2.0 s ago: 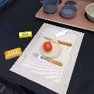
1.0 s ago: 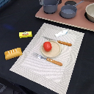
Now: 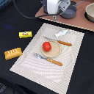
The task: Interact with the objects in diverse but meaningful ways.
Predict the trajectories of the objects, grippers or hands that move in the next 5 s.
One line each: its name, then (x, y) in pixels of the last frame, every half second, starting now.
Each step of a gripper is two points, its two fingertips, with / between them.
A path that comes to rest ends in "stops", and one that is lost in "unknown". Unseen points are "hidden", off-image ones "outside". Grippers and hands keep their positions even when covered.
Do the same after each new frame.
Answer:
white toy fish: (61, 34) (61, 34) (61, 34) (61, 34) (61, 34) (61, 34) (62, 34) (65, 34) (69, 32) (64, 39) hidden
gripper: (56, 18)/(62, 11) (58, 25)/(57, 16) (62, 27)/(60, 19) (64, 32)/(61, 24) (63, 35)/(59, 27) (62, 36)/(59, 28) (62, 37)/(60, 31) (62, 36)/(61, 34) (68, 33)/(67, 30) (64, 38)/(64, 35) (52, 51)/(52, 47)

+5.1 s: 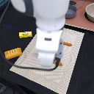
gripper: (49, 54)/(50, 50) (38, 66)/(39, 62) (35, 71)/(37, 67) (33, 76)/(37, 65) (42, 72)/(46, 56) (48, 60)/(56, 46) (46, 55)/(58, 44) (45, 49)/(56, 39) (45, 46)/(57, 38) (42, 45)/(55, 39) (41, 47)/(54, 41)

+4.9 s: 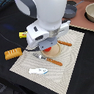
red toy tomato: (47, 47) (47, 47) (47, 47) (47, 47) (50, 45) (54, 40) (53, 32) (48, 26) (43, 25) (39, 25) (38, 26)
gripper: (41, 46)/(54, 41) (40, 47)/(53, 42) (41, 49)/(54, 44) (41, 49)/(54, 46) (46, 46)/(54, 44) (49, 43)/(57, 41) (50, 33)/(57, 30) (44, 25)/(51, 23) (40, 26)/(46, 24) (36, 26)/(41, 24) (34, 19)/(44, 15)

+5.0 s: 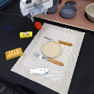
yellow butter box: (26, 35) (26, 35) (26, 35) (26, 35) (26, 35) (26, 35) (26, 35) (26, 35) (27, 33) (34, 27) (41, 22)
gripper: (34, 19)/(44, 15) (29, 21)/(40, 17) (25, 26)/(35, 20) (26, 29)/(30, 20) (27, 31)/(27, 23) (28, 34)/(27, 26) (28, 37)/(26, 29) (27, 36)/(25, 32) (28, 34)/(27, 31) (35, 25)/(33, 22) (42, 21)/(40, 19)

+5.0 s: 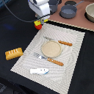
yellow butter box: (41, 22) (46, 23) (51, 26) (55, 30) (58, 32) stops
gripper: (42, 21)/(40, 19) (48, 22)/(45, 19) (54, 26)/(52, 24) (58, 31)/(57, 27) (60, 30)/(59, 24) (58, 24)/(57, 16) (48, 29)/(48, 21) (36, 39)/(39, 30) (26, 47)/(31, 37) (17, 46)/(23, 36) (13, 50)/(15, 39)

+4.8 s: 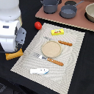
toy bread loaf: (14, 54) (14, 54) (14, 54) (14, 54) (14, 54) (14, 54) (14, 53) (15, 51) (19, 48) (25, 45) (30, 45)
gripper: (15, 48)/(18, 37) (11, 52)/(12, 41) (13, 54)/(14, 43) (14, 55)/(15, 44) (13, 57)/(14, 45) (12, 58)/(13, 47) (12, 56)/(13, 49) (12, 55)/(13, 48) (15, 48)/(16, 42) (22, 47)/(23, 41) (27, 48)/(29, 41)

